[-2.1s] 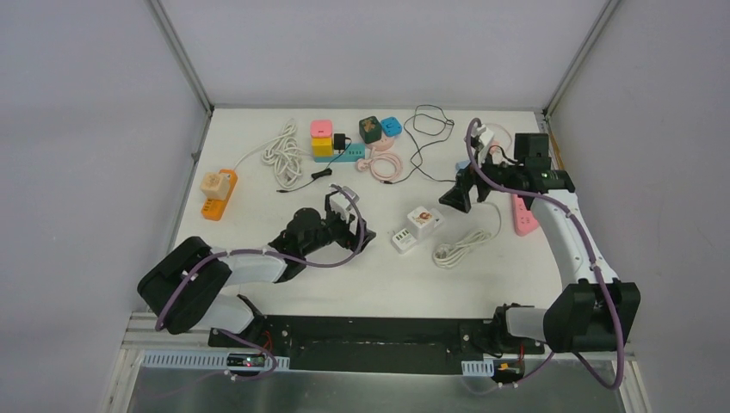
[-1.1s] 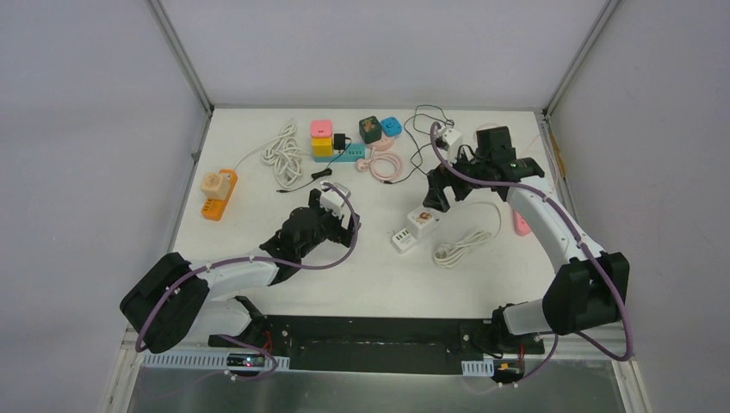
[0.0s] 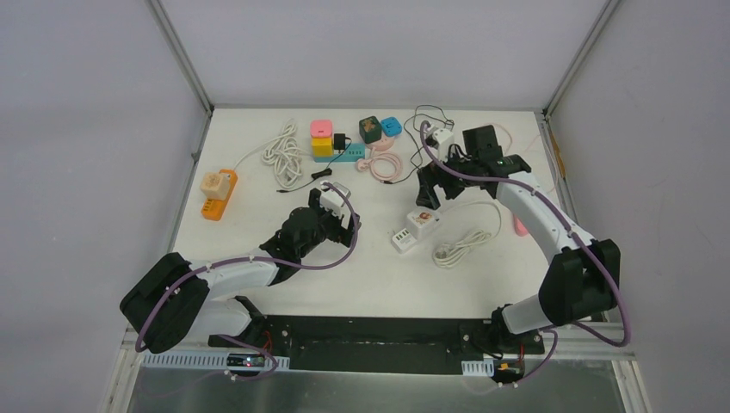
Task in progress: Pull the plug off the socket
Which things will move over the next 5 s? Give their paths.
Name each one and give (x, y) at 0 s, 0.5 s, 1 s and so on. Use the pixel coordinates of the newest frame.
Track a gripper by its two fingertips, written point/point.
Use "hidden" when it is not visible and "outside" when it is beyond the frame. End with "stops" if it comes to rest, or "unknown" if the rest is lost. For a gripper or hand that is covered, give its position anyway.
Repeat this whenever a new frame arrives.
robot's left gripper: (340, 202)/(363, 220) (340, 201)/(363, 220) (340, 201)/(363, 220) (339, 201)/(363, 220) (339, 201)/(363, 220) (339, 201)/(363, 220) (364, 208)/(382, 230) (394, 234)/(408, 258) (409, 231)/(418, 247) stops
robot's right gripper: (417, 202)/(437, 185) (408, 220)/(427, 201) (410, 225)/(428, 204) (410, 225)/(428, 204) (407, 226)/(428, 207) (410, 228)/(424, 214) stops

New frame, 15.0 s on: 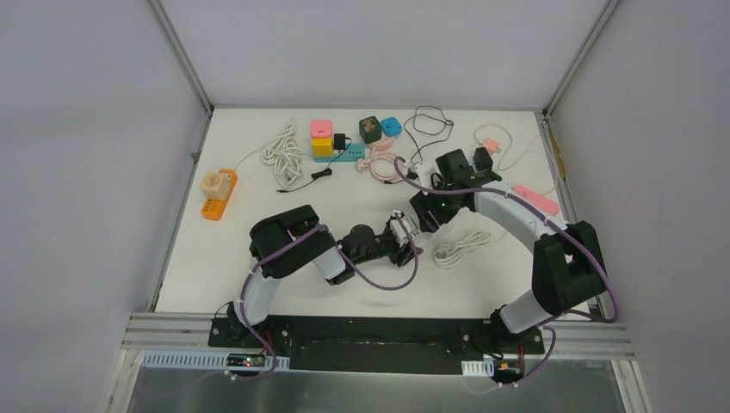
white cube plug adapter: (431, 221) (427, 222) (427, 222) (428, 222) (429, 221) (432, 221) (429, 221) (426, 221) (427, 220) (439, 216) (458, 207)
robot's right gripper: (422, 229)/(435, 216) (419, 231)/(431, 216) (423, 229)/(435, 217) (421, 229)/(434, 215) (422, 229)/(434, 216) (421, 229)/(433, 215) (420, 229)/(432, 215) (424, 227)/(437, 215) (412, 234)/(422, 219) (424, 226)/(436, 213) (442, 216)/(455, 206)

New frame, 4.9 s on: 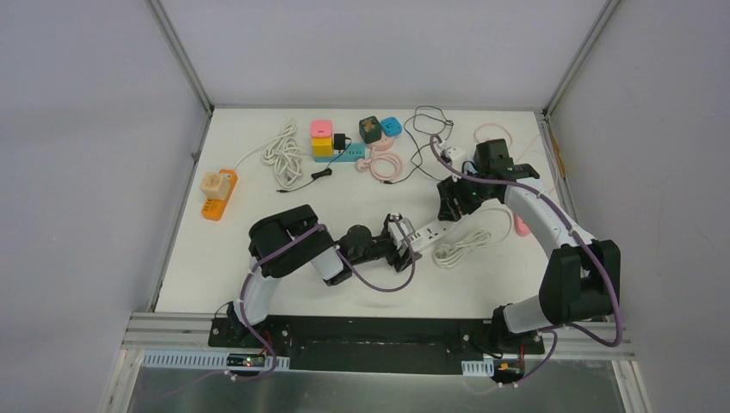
white cube plug adapter: (456, 208) (466, 202) (467, 175) (459, 177) (461, 183) (465, 189) (468, 194) stops
white power strip: (429, 235) (430, 234) (429, 234) (429, 234) (429, 234) (429, 234) (429, 234) (429, 234) (430, 234) (431, 235) (448, 238)
robot's left gripper: (413, 231)/(423, 252) (407, 229)/(421, 256) (405, 230)/(419, 257) (404, 231)/(418, 258) (404, 231)/(418, 258) (403, 231)/(416, 258) (403, 231)/(416, 258) (403, 232)/(419, 257) (406, 230)/(424, 252) (414, 239)/(422, 250) (434, 243)/(443, 253)
robot's right gripper: (440, 217)/(453, 207) (450, 211)/(463, 203) (452, 184)/(466, 177) (448, 173)/(462, 170) (442, 172)/(466, 166) (453, 162)/(480, 152) (455, 184)/(481, 168) (448, 194)/(468, 178) stops

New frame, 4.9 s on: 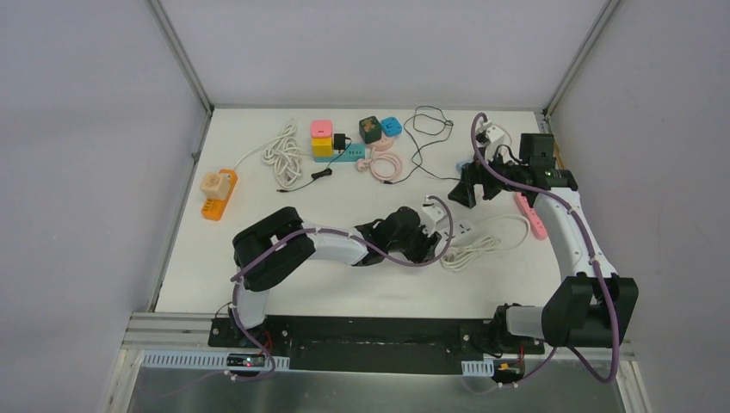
coiled white power strip cord: (471, 252) (476, 253) (481, 254) stops
robot's left gripper: (431, 244)/(439, 254) (438, 244)/(449, 253) (449, 252)/(462, 259) (441, 254)/(462, 268) (422, 243)/(441, 264) (375, 218)/(400, 241) (333, 191)/(363, 211) (315, 173)/(346, 190) (305, 161)/(334, 173) (299, 165)/(326, 173) (286, 165)/(315, 173)
robot's right gripper: (449, 195)/(470, 180) (450, 195)/(471, 180) (453, 194)/(475, 181) (453, 194)/(475, 181) (454, 193)/(476, 181) (454, 193)/(475, 179) (454, 193)/(474, 176) (456, 194)/(478, 177) (465, 186)/(491, 173) (472, 163)/(502, 159) (466, 153)/(492, 149)

